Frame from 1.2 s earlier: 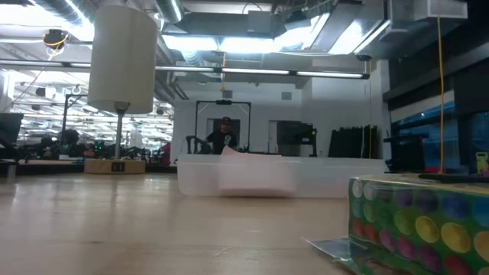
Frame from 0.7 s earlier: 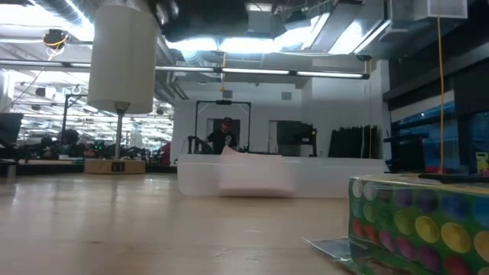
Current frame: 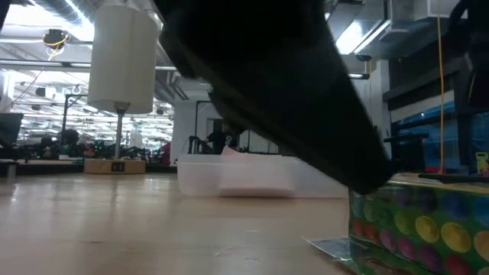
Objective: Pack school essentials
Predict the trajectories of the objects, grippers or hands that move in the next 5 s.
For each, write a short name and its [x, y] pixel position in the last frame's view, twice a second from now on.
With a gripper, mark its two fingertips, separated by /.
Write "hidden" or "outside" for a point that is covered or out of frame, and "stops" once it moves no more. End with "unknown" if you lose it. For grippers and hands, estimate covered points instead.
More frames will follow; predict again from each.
yellow and green crayon box: [447, 225] [449, 230] [431, 165] [409, 141] [387, 123] [351, 114] [308, 127] [300, 141] [298, 157] [303, 169] [304, 170]
robot's left gripper: [368, 188]/[368, 188] [379, 197]/[379, 197] [349, 133]/[349, 133] [319, 136]/[319, 136] [300, 127]/[300, 127] [279, 86]/[279, 86] [256, 105]/[256, 105] [253, 107]/[253, 106] [241, 74]/[241, 71] [192, 8]/[191, 3] outside
robot's right gripper: outside outside outside [472, 146]/[469, 158] [437, 124]/[435, 136] [381, 110]/[381, 120] [332, 117]/[334, 124] [330, 129]/[333, 135] [334, 126]/[336, 131] [348, 25]/[348, 33] outside

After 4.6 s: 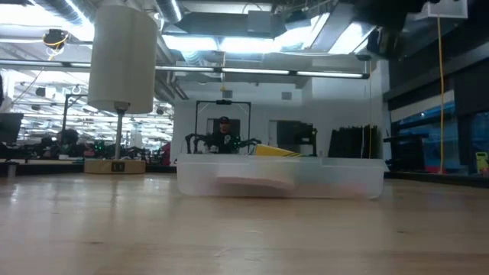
robot's left gripper: [183, 1]/outside outside [128, 38]/[126, 34] [127, 61]/[124, 58] [122, 76]/[119, 72] stops
robot's right gripper: [354, 10]/[353, 19] outside outside outside outside outside [399, 2]/[390, 10] [448, 21]/[437, 28] [446, 31]/[435, 37] stops

